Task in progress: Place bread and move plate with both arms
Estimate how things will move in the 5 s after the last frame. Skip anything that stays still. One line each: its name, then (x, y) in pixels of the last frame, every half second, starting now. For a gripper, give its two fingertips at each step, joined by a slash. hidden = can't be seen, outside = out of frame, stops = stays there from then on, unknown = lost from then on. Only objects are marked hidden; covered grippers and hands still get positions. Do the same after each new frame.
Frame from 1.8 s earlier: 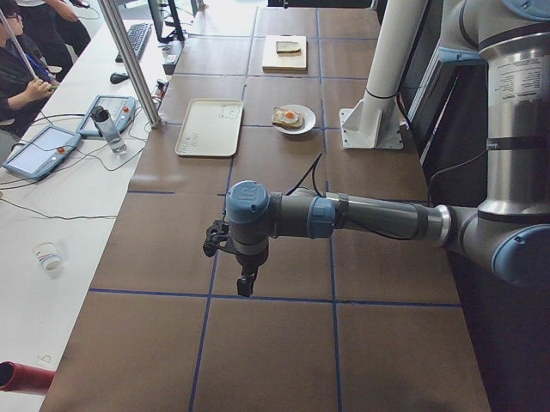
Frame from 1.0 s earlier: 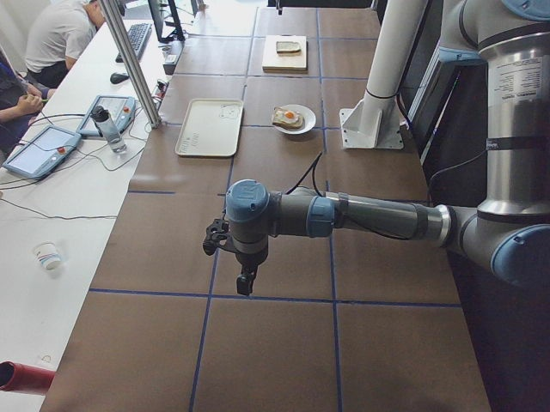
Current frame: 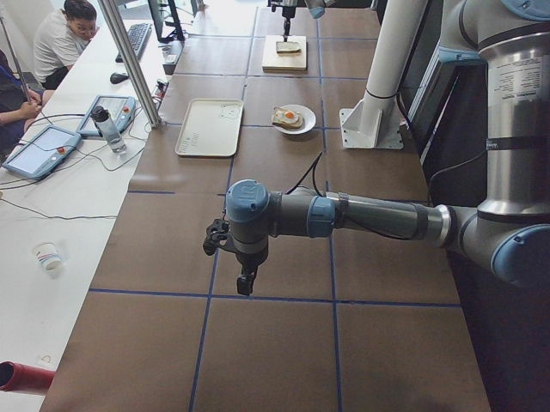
plain bread slice: (288, 46) (288, 46) (288, 46) (289, 47) (290, 48) (290, 49) (287, 48) (277, 64) (272, 80) (279, 92) (287, 103)
robot's right gripper: (285, 41)/(285, 37) (291, 44)/(291, 40) (294, 45)/(293, 42) (294, 45)/(294, 44) (294, 44)/(294, 44) (296, 45)/(296, 44) (293, 41)/(293, 41) (279, 45)/(279, 45) (276, 72)/(276, 73) (282, 91)/(282, 91) (293, 98)/(293, 98)

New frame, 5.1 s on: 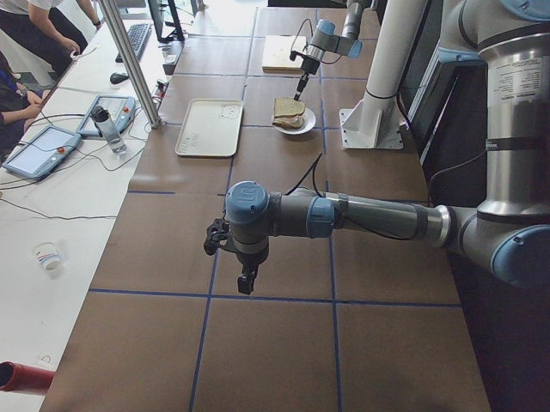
robot's left gripper: (251, 289)/(261, 259) (251, 289)/(261, 259) (250, 288)/(260, 259) (250, 287)/(260, 257) (250, 287)/(260, 257) (248, 285)/(259, 256) (233, 273)/(248, 246) (227, 254)/(240, 227) (238, 216)/(248, 191) (267, 170)/(270, 147) (283, 151)/(282, 128)
robot's right gripper: (295, 100)/(295, 100) (298, 101)/(298, 101) (297, 104)/(297, 104) (297, 107)/(297, 107) (297, 107)/(297, 107) (293, 103)/(294, 101) (274, 79)/(276, 74) (270, 40)/(268, 35) (279, 13)/(274, 7) (290, 6)/outside (291, 6)/outside

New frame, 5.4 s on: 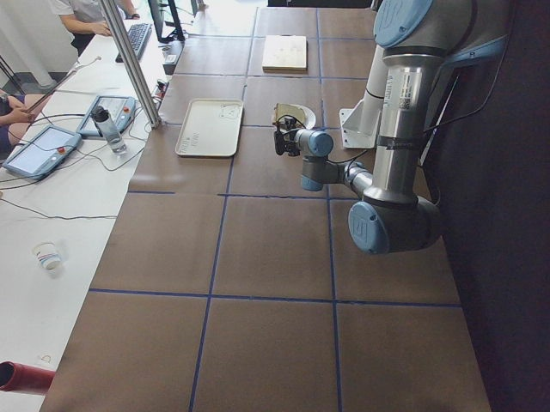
plain bread slice: (290, 114) (290, 114) (290, 114) (290, 114) (290, 114) (289, 114) (289, 114) (285, 111) (273, 105) (261, 100) (234, 101)
white round plate: (294, 119) (294, 119) (294, 119) (294, 119) (294, 119) (294, 119) (293, 118) (289, 116) (277, 111) (265, 106) (238, 107)
toast with fried egg: (288, 118) (288, 118) (288, 118) (288, 118) (288, 118) (288, 117) (287, 117) (283, 115) (270, 110) (257, 105) (230, 107)
robot's left gripper: (286, 147)/(284, 125) (289, 141)/(287, 121) (292, 138)/(289, 119) (296, 136)/(294, 119) (300, 135)/(298, 120) (301, 135)/(299, 123) (300, 133)/(299, 127) (300, 126)/(300, 125) (299, 119)/(299, 118) (279, 116)/(279, 115) (244, 119)/(244, 118)

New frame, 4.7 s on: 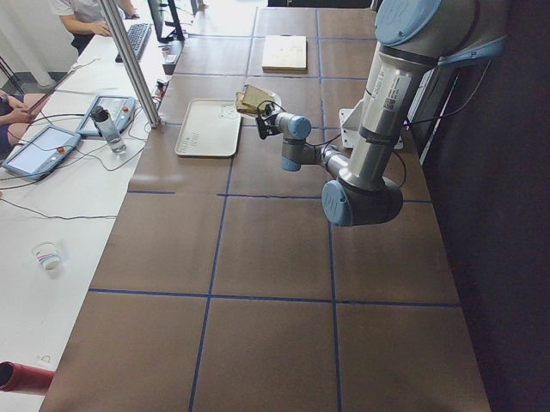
plain bread slice: (256, 97) (217, 104) (208, 109) (203, 113) stops
white round plate: (260, 104) (221, 110) (211, 115) (205, 119) stops
toast with fried egg: (252, 103) (213, 109) (204, 114) (200, 119) stops
robot's left gripper: (265, 117)/(265, 116) (229, 121)/(228, 120) (216, 125)/(215, 124) (218, 132)/(214, 120) (231, 133)/(225, 115) (252, 150)/(256, 133) (258, 201)/(269, 183) (263, 272)/(273, 244) (273, 304)/(279, 272) (275, 304)/(281, 273) (287, 307)/(291, 275)

